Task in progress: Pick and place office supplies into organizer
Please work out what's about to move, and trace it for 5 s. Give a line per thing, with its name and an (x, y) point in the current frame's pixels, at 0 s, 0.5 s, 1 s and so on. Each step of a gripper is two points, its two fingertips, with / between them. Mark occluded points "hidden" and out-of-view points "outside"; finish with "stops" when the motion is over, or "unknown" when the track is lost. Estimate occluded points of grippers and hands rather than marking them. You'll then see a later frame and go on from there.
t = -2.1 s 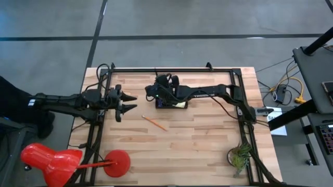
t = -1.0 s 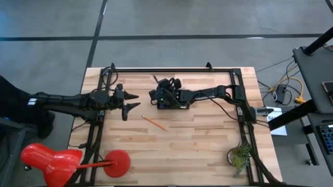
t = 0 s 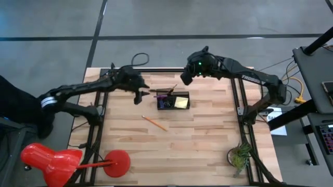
black pen: (160, 90) (160, 90) (160, 90) (160, 90) (159, 89) (147, 85) (152, 86) (160, 90) hidden hidden hidden
purple-handled scissors: (163, 97) (163, 97) (163, 97) (163, 97) (163, 97) (163, 97) (163, 97) (163, 97) (166, 95) (169, 94) (171, 92)
robot's left gripper: (149, 88)/(150, 93) (153, 86)/(153, 91) (152, 89)/(152, 93) (152, 89)/(152, 91) (150, 89)/(150, 90) (139, 83)/(139, 84) (142, 82)/(142, 83) (149, 85)/(148, 86) (150, 87)/(150, 88) (160, 88)/(158, 91) (152, 93)/(151, 96)
robot's right gripper: (184, 69)/(185, 68) (185, 71)/(186, 69) (184, 65)/(185, 64) (184, 65)/(185, 64) (184, 65)/(185, 64) (186, 72)/(188, 71) (188, 77)/(189, 76) (190, 77)/(191, 75) (191, 74)/(192, 73) (192, 78)/(193, 76) (188, 83)/(189, 82)

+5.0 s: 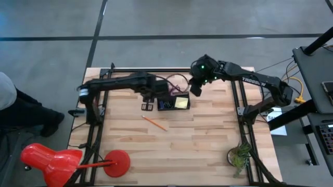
robot's left gripper: (152, 93)/(151, 96) (145, 109)/(145, 111) (140, 117)/(140, 117) (142, 118)/(142, 119) (144, 117)/(144, 118) (144, 117)/(144, 117) (146, 115)/(146, 116) (143, 117)/(143, 117) (144, 119)/(144, 119) (146, 115)/(145, 120) (146, 118)/(145, 121)
robot's right gripper: (188, 83)/(189, 82) (179, 108)/(179, 106) (167, 124)/(168, 122) (165, 129)/(165, 127) (166, 130)/(167, 128) stops

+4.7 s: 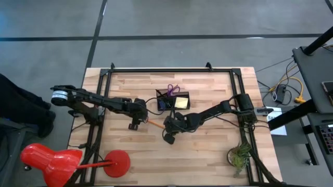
orange pencil: (156, 124) (156, 124) (156, 122) (158, 105) (157, 90) stops
robot's left gripper: (146, 116)/(145, 121) (146, 119)/(145, 120) (145, 119)/(145, 119) (144, 100)/(144, 100) (139, 75)/(139, 75) (144, 77)/(143, 77) (152, 83)/(152, 83) (154, 87)/(152, 88) (149, 92)/(149, 97) (136, 100)/(136, 105) (131, 112)/(130, 115)
robot's right gripper: (168, 129)/(168, 129) (168, 129)/(168, 129) (166, 129)/(166, 129) (172, 111)/(172, 110) (188, 106)/(189, 106) (188, 107)/(188, 107) (188, 108)/(188, 108) (188, 108)/(188, 108) (183, 112)/(183, 111) (187, 101)/(187, 101) (208, 88)/(209, 88)

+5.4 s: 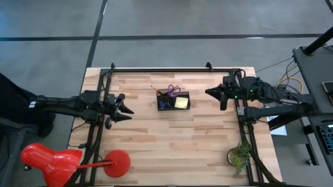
robot's left gripper: (133, 113)/(131, 117) (121, 110)/(119, 114) (127, 114)/(125, 118) (129, 115)/(127, 119) (128, 118)/(126, 122) (130, 118)/(128, 123) stops
robot's right gripper: (206, 91)/(206, 90) (208, 95)/(208, 95) (209, 99)/(209, 99) (207, 100)/(207, 100) (206, 103)/(206, 102) (206, 106)/(206, 106) stops

